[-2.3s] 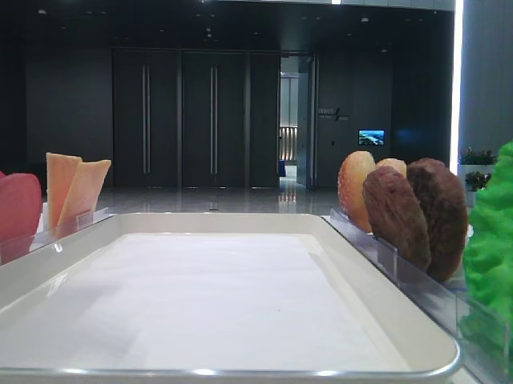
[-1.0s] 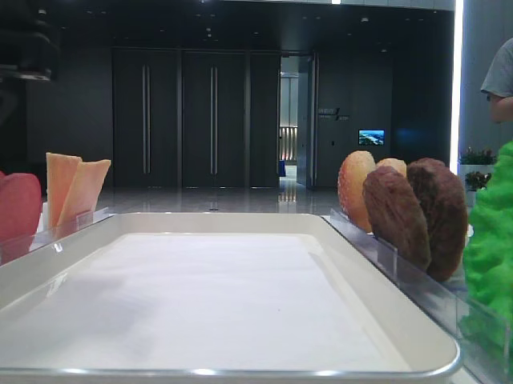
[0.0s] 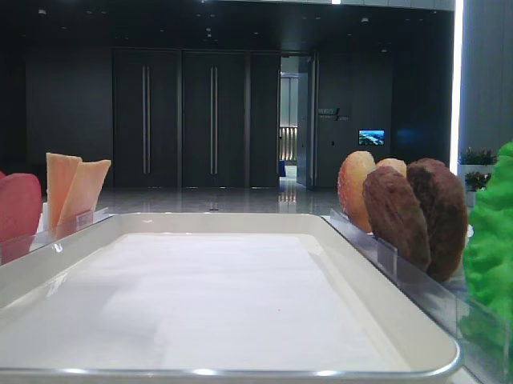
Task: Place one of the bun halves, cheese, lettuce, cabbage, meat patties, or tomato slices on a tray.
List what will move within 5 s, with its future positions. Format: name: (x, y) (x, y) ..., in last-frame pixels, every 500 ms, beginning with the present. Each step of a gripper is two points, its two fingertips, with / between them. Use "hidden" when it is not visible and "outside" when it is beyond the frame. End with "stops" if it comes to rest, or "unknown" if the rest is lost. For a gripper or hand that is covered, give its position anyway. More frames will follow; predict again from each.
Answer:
round toasted bun half: hidden (78, 74) (146, 132) (177, 211) (187, 234) (208, 246) (206, 257) (191, 279) (176, 307) stops
robot's left gripper: outside (78, 64)/(99, 50) (149, 118)/(166, 102) (155, 208)/(173, 194) (174, 213)/(190, 199) (193, 230)/(208, 216) (189, 234)/(211, 213) (121, 288)/(198, 230) (71, 249)/(154, 203) (53, 144)/(125, 102) outside

